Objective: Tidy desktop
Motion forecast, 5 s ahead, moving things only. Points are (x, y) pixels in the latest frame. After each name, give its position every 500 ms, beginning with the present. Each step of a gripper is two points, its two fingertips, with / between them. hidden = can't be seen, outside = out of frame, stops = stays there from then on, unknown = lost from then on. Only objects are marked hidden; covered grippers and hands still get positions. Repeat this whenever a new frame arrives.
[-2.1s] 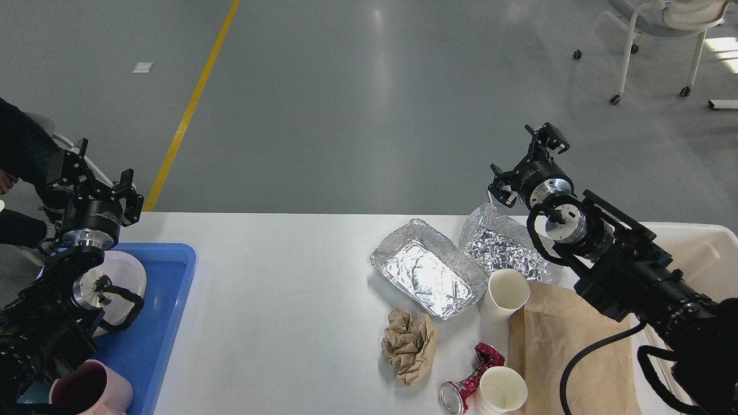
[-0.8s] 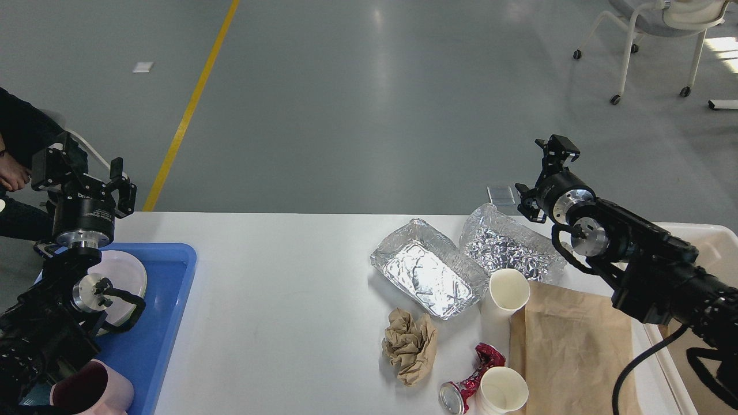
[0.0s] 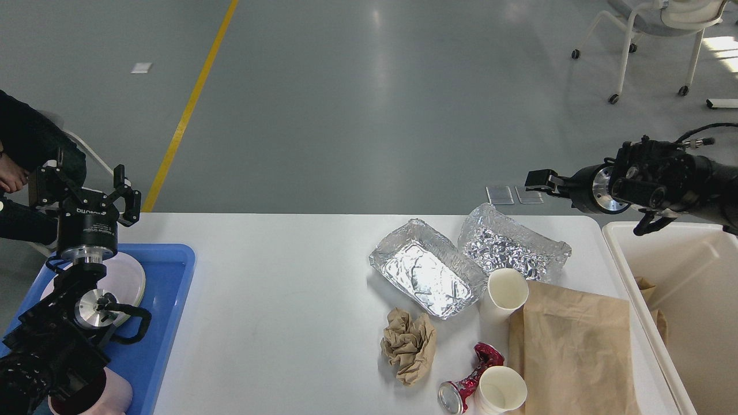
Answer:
white paper cup: (504, 295) (504, 295) (504, 295) (504, 296) (501, 295) (497, 293) (519, 232) (567, 170) (635, 205) (703, 241) (685, 318)
robot's right gripper: (524, 186)/(566, 200) (501, 191)/(546, 211) (509, 255)/(549, 268) (504, 289)/(536, 301) (509, 302)/(509, 302) (514, 300)/(514, 300) (543, 249)/(543, 249) (581, 120)/(581, 120) (677, 157)/(677, 157) (730, 241)/(730, 241) (720, 280)/outside

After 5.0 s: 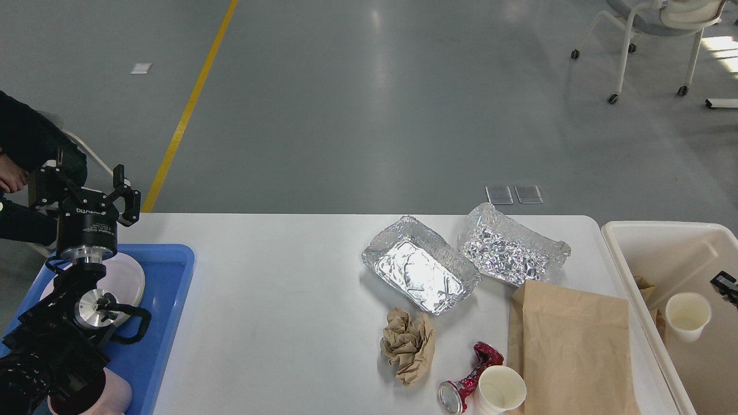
white paper cup: (686, 317) (671, 343) stops
brown paper bag: (573, 355) (573, 355) (573, 355) (573, 355) (573, 355) (573, 355) (573, 355) (578, 370) (586, 377) (594, 381) (610, 387)
robot's right gripper: (719, 281)/outside (679, 221)/(720, 254) (564, 159)/(611, 179) (531, 194)/(590, 209) (536, 219)/(597, 233) (520, 303)/(572, 316) (507, 325)/(556, 335) (521, 332)/(565, 336) (531, 336)/(575, 339) (563, 352)/(563, 352) (582, 358)/(582, 358)

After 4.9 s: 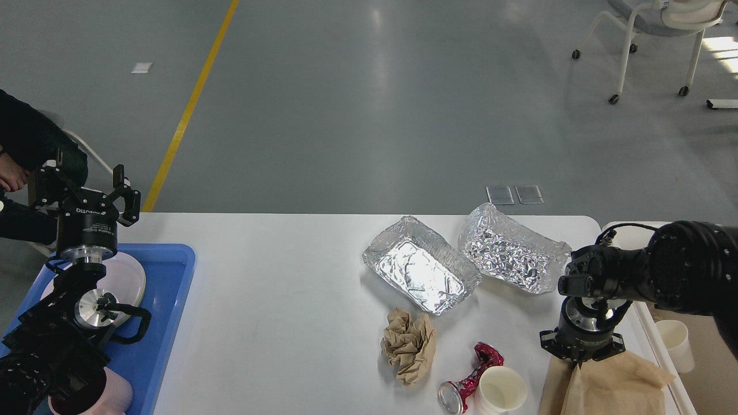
white paper cup: (675, 345) hidden hidden (675, 345) (675, 345) (681, 356) (694, 376) stops
brown paper bag: (604, 391) (652, 364) (627, 243) (606, 131) (690, 219) (706, 296) (686, 328) (680, 333) stops
robot's right gripper: (578, 361)/(578, 361) (658, 306)/(658, 306) (666, 158)/(666, 158) (635, 79)/(635, 79) (731, 182)/(731, 182) outside (692, 191)/outside (583, 156)/(635, 179) (548, 145)/(604, 167) (546, 255)/(589, 284) (556, 269)/(595, 298)

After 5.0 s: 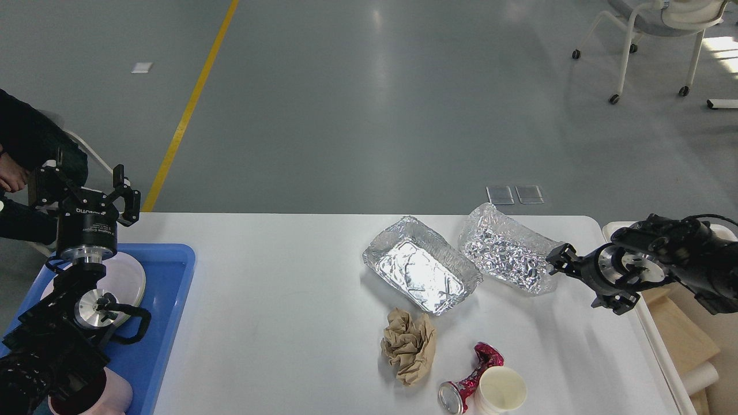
crinkled foil tray: (512, 247) (512, 247) (517, 250) (523, 256) (544, 223) (565, 179) (586, 117) (715, 209) (686, 339) hidden hidden
robot's right gripper: (556, 269)/(595, 298) (547, 264)/(582, 293) (554, 281)/(576, 297) (566, 289)/(566, 289) (573, 279)/(573, 279) (605, 212)/(605, 212) (638, 157)/(638, 157) outside outside (698, 189)/outside (530, 157)/(584, 176)

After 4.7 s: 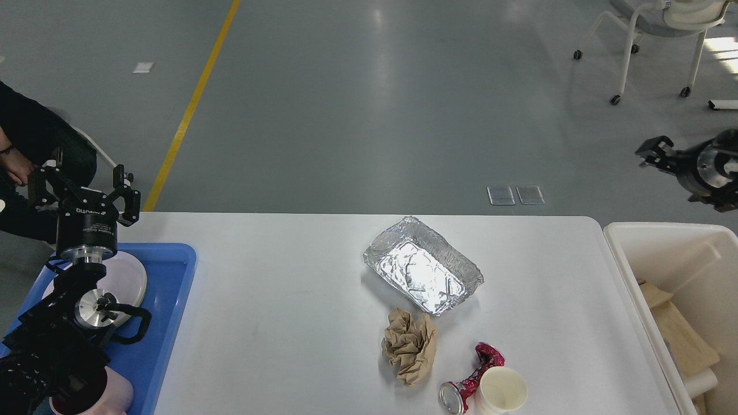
rectangular foil tray: (422, 265) (422, 265) (422, 265) (422, 265) (422, 265) (419, 265) (419, 249) (454, 160) (545, 116) (592, 193) (638, 269)
robot's right gripper: (639, 156)/(685, 187) (487, 141)/(545, 157) (440, 239)/(491, 257) (444, 279)/(486, 300) (452, 298)/(478, 314) (471, 297)/(471, 297) (469, 269)/(469, 269) (501, 189)/(501, 189) (644, 168)/(644, 168) outside outside

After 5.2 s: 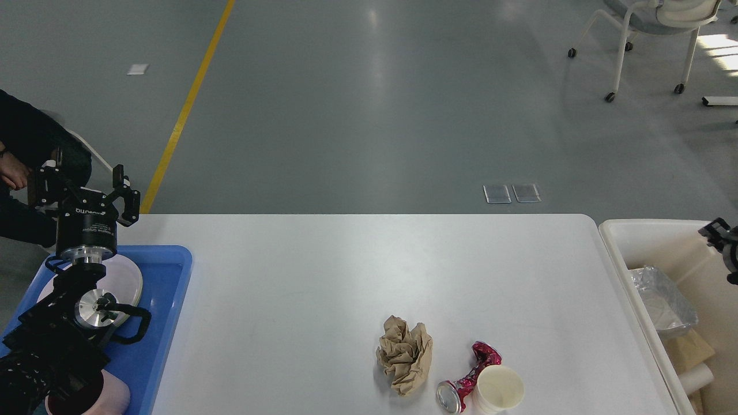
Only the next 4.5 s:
robot's right gripper: (718, 237)/outside (544, 119)/(591, 143) (470, 140)/(531, 157) (484, 218)/(540, 235) (490, 294)/(541, 312) (489, 342)/(540, 360) (497, 345)/(550, 360) (511, 375)/(567, 384) (515, 390)/(568, 402) (525, 384)/(562, 394)

